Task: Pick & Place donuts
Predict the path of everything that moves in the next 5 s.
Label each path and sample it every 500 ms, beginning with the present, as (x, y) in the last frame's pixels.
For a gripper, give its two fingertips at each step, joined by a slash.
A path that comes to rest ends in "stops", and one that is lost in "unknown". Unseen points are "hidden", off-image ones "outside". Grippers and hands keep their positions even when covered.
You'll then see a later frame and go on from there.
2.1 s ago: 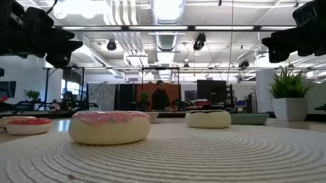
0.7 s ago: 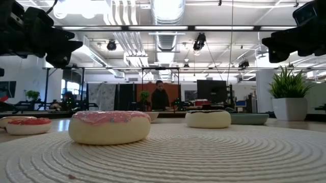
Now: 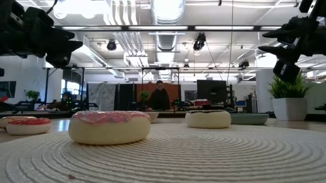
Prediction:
small white donut: hidden hidden hidden hidden hidden hidden hidden (287, 96) (251, 98) (248, 101) (246, 105)
robot's right gripper: (261, 39)/(259, 48) (250, 38)/(250, 46) (261, 63)/(264, 70) outside outside outside outside (273, 88)/(273, 88) (249, 103)/(252, 105) (251, 106)/(256, 105) (247, 107)/(250, 105)

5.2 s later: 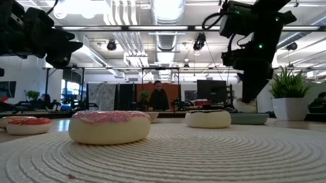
small white donut: (245, 106) (241, 104) (238, 102) (232, 100) (230, 102) (242, 112) hidden hidden hidden hidden hidden
robot's left gripper: (80, 50)/(74, 44) (86, 28)/(83, 19) (125, 37)/(127, 29) (179, 64)/(182, 59) (221, 81)/(226, 75) (224, 103)/(230, 99) (199, 97)/(203, 94) (192, 95)/(196, 92) (192, 95)/(197, 92) (193, 96)/(198, 92) (187, 100)/(192, 96)
robot's right gripper: (244, 104)/(247, 103) (241, 101)/(243, 101) (239, 102)/(246, 103) (236, 101)/(246, 105) (228, 97)/(238, 102) (232, 97)/(242, 102) (317, 69)/(317, 76) outside outside outside outside

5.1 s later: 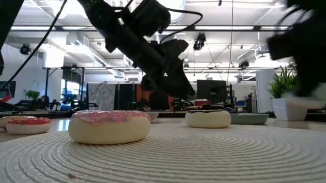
small blue-frosted donut: (304, 101) (245, 105) hidden hidden hidden hidden hidden hidden hidden hidden hidden
robot's left gripper: (187, 97)/(192, 94) (182, 87)/(187, 84) (182, 87)/(187, 84) (184, 86)/(188, 82) (167, 69)/(171, 65) (147, 69)/(151, 65) (136, 72)/(140, 68) (129, 75)/(133, 72) (130, 74)/(134, 70) (128, 75)/(133, 71) (112, 47)/(116, 43)
robot's right gripper: (298, 100)/(299, 100) (244, 105)/(244, 105) (234, 107)/(240, 108) (234, 91)/(241, 95) (211, 93)/(219, 95) (197, 102)/(204, 103) (201, 105)/(207, 106) (201, 103)/(207, 103) (202, 112)/(209, 112) (201, 118)/(205, 118) (174, 93)/(175, 93)

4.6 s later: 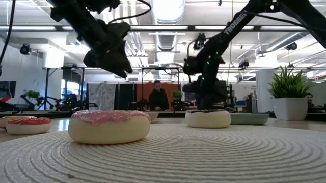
chocolate-frosted donut: (208, 119) (208, 119) (208, 119) (208, 119) (208, 119) (208, 119) (208, 119) (209, 119) (200, 112) (152, 77) (120, 88)
pale pink donut: hidden (162, 90) (137, 102) (135, 110) (137, 115) stops
robot's left gripper: (126, 75)/(130, 71) (108, 43)/(112, 38) (100, 43)/(104, 38) (96, 63)/(100, 59) (103, 70)/(107, 63) (102, 71)/(105, 65) (100, 74)/(102, 68) (99, 75)/(102, 69) (99, 75)/(102, 69) (97, 69)/(99, 64) (82, 57)/(85, 53)
robot's right gripper: (199, 115)/(201, 115) (164, 91)/(165, 92) (136, 103)/(139, 105) (137, 100)/(145, 102) (159, 81)/(162, 84) (214, 83)/(204, 85) (219, 105)/(206, 103) (227, 120)/(214, 117) (214, 120)/(211, 119) (147, 60)/(147, 60) (117, 88)/(117, 88)

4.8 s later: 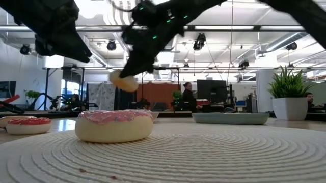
pink sprinkled donut: (114, 127) (114, 127) (114, 127) (114, 127) (114, 127) (114, 127) (114, 121) (118, 102) (119, 82) (120, 95) (124, 107)
chocolate-frosted donut: (124, 80) (115, 99) (116, 104) (117, 109) (117, 113) (117, 113) hidden hidden (117, 113) hidden hidden
pale pink donut: (137, 115) (137, 115) (137, 115) (137, 115) (137, 115) (137, 115) hidden hidden (137, 115) (142, 115) (147, 115)
beige plate: (121, 117) (121, 117) (121, 117) (121, 117) (121, 117) (121, 117) (121, 117) (121, 117) (121, 117) (126, 117) (130, 117)
robot's left gripper: (88, 58)/(90, 54) (82, 57)/(85, 54) (81, 58)/(84, 54) (74, 63)/(76, 59) (87, 69)/(85, 65) (110, 80)/(107, 75) (121, 105)/(118, 100) (117, 123)/(117, 121) (124, 60)/(124, 60) (111, 102)/(111, 102) (119, 104)/(122, 103)
robot's right gripper: (122, 78)/(122, 78) (112, 95)/(113, 96) (116, 98)/(119, 100) (126, 78)/(126, 83) (166, 72)/(169, 77) (213, 66)/(216, 71) (234, 63)/(235, 68) (236, 63)/(236, 69) (233, 64)/(234, 68) (231, 62)/(232, 67) (230, 62)/(232, 67)

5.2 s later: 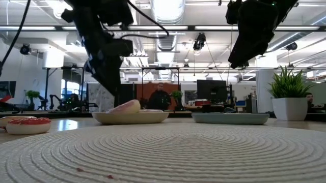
small orange-frosted donut: (17, 123) (17, 123) (18, 123) (23, 123) (28, 123) (77, 84) (145, 14) (177, 14) (180, 22) (186, 26) (193, 34)
robot's left gripper: (116, 93)/(119, 92) (72, 73)/(68, 69) (32, 102)/(34, 99) (13, 116)/(16, 116) (14, 131)/(16, 133) (90, 59)/(90, 59) (149, 7)/(149, 7) (177, 9)/(177, 9) (176, 18)/(176, 18) (178, 18)/(178, 18) (169, 52)/(172, 43)
robot's right gripper: (230, 63)/(232, 67) (232, 64)/(234, 68) (232, 64)/(234, 69) (233, 64)/(234, 69) (231, 66)/(233, 70) (211, 37)/(210, 48) outside/(192, 9) (192, 12)/(182, 18) (193, 18)/(183, 23) (188, 21)/(184, 24) (211, 58)/(211, 58)

